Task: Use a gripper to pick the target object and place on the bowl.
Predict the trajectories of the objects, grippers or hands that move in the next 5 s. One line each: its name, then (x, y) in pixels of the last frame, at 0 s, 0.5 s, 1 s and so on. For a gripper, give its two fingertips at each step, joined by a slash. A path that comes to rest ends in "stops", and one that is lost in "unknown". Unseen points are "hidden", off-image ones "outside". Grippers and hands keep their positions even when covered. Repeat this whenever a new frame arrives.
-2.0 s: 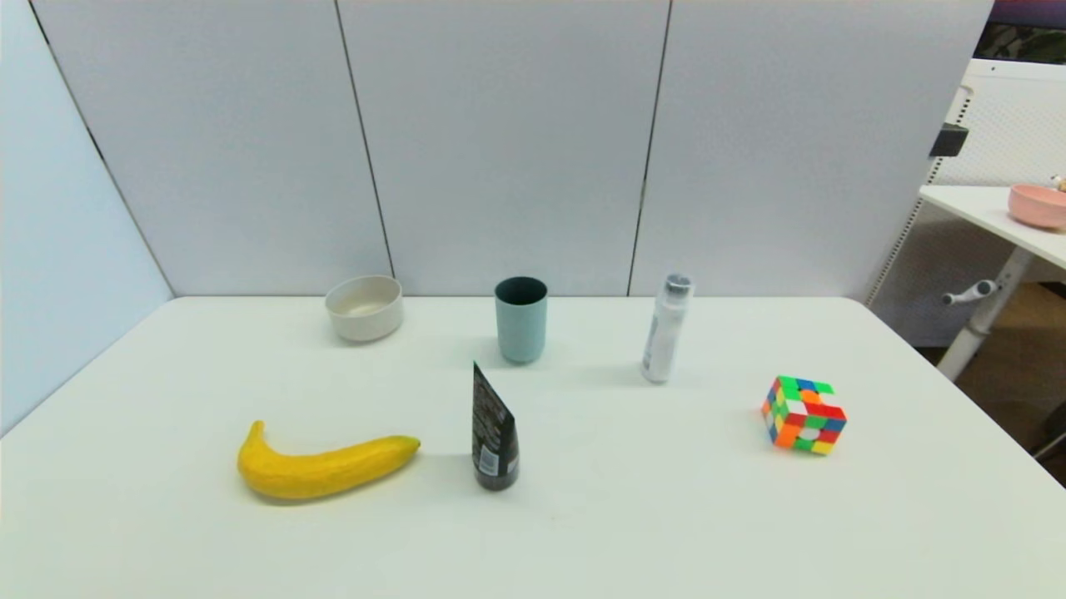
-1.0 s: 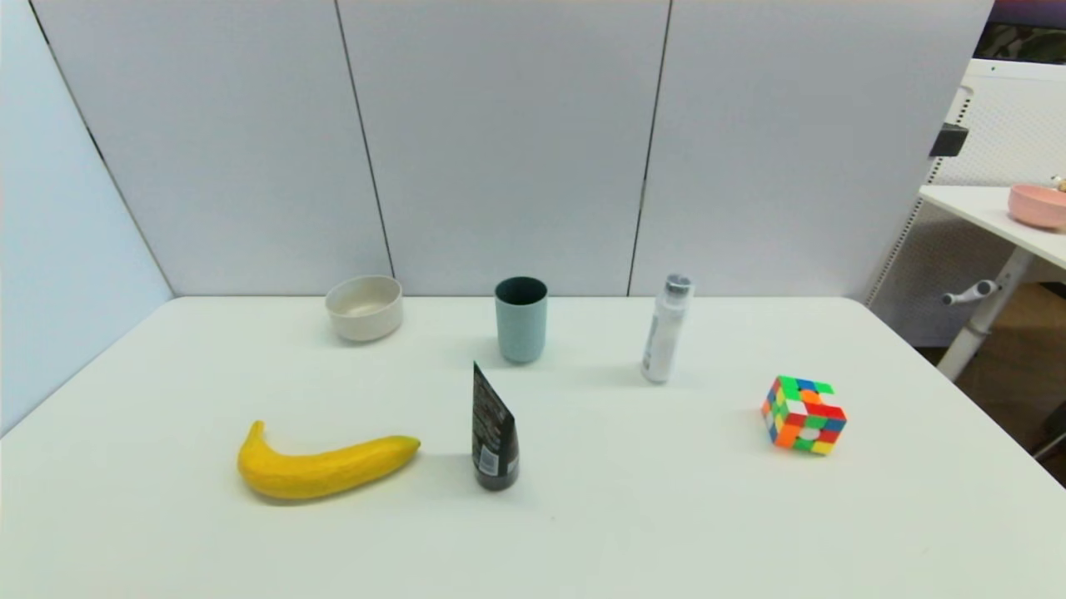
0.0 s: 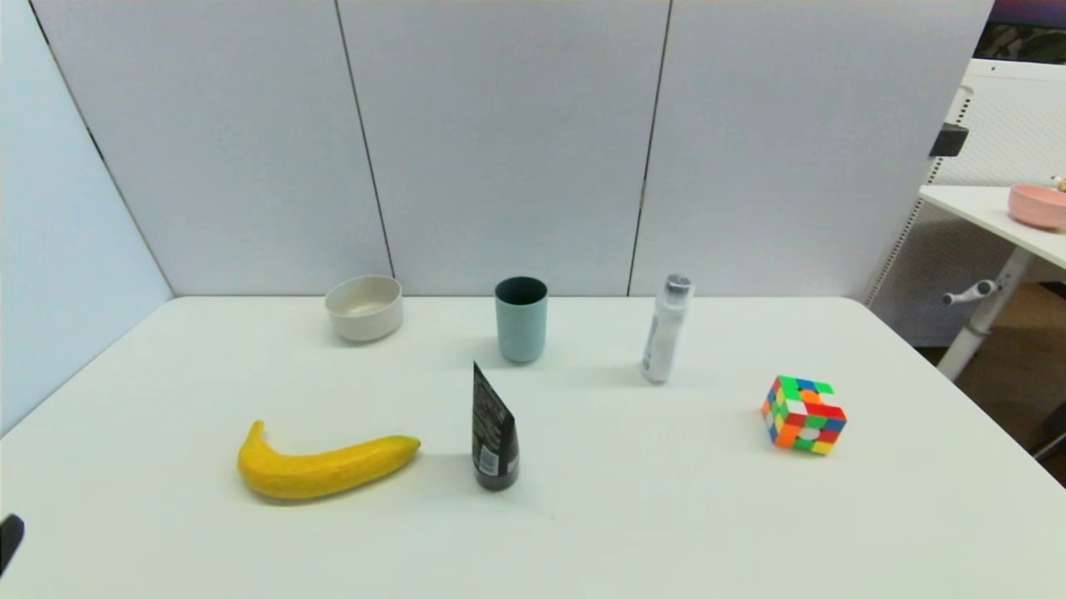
yellow banana: (320, 468) (320, 468) (320, 468) (320, 468) (320, 468) (320, 468) (320, 466) (318, 462) (317, 457) (319, 414) (326, 293)
robot's left gripper: outside/(28, 542) outside (108, 131)/(207, 172) (206, 285)/(229, 363) (228, 410)/(191, 512) (262, 417)/(210, 510) (281, 424)/(230, 513) (290, 433)/(238, 520) (282, 453)/(252, 504) (288, 455)/(273, 480) (284, 325)/(277, 350)

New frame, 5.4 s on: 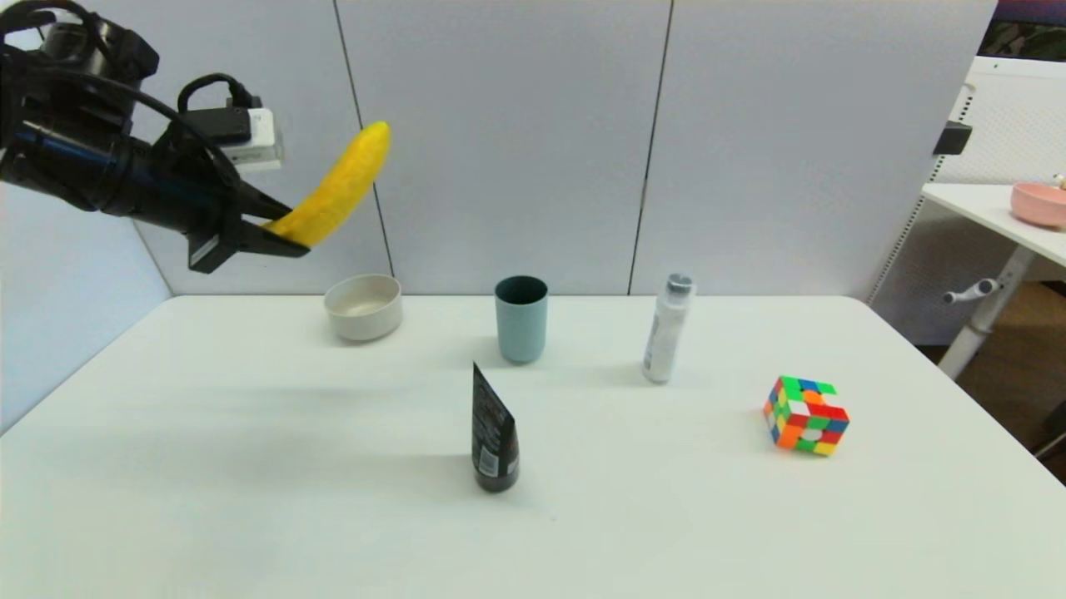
yellow banana: (331, 196) (365, 189) (365, 228) (368, 234) (369, 224) (370, 212) (381, 231) (385, 239) (388, 259) (391, 280) (391, 285)
small beige bowl: (363, 308) (363, 308) (363, 308) (365, 306) (373, 310) (383, 314) stops
robot's left gripper: (307, 232)/(308, 254) (358, 222)/(364, 238) (362, 263)/(368, 276) (369, 270)/(376, 283) (371, 275)/(377, 288) (372, 252)/(379, 266) (383, 270)/(389, 284) (387, 277)/(393, 292) (386, 263)/(400, 298) (380, 236)/(399, 279) (322, 118)/(366, 165)

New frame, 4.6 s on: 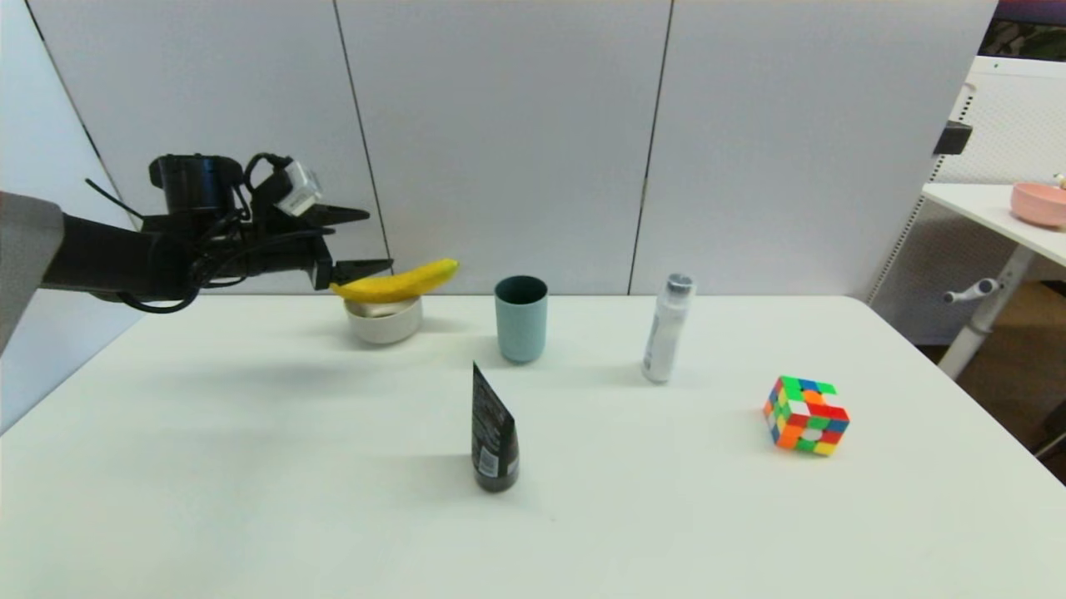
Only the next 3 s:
robot's left gripper: (375, 222)/(396, 267) (294, 86)/(349, 130) (63, 62)/(177, 87) outside/(86, 394) (24, 597)/outside outside outside

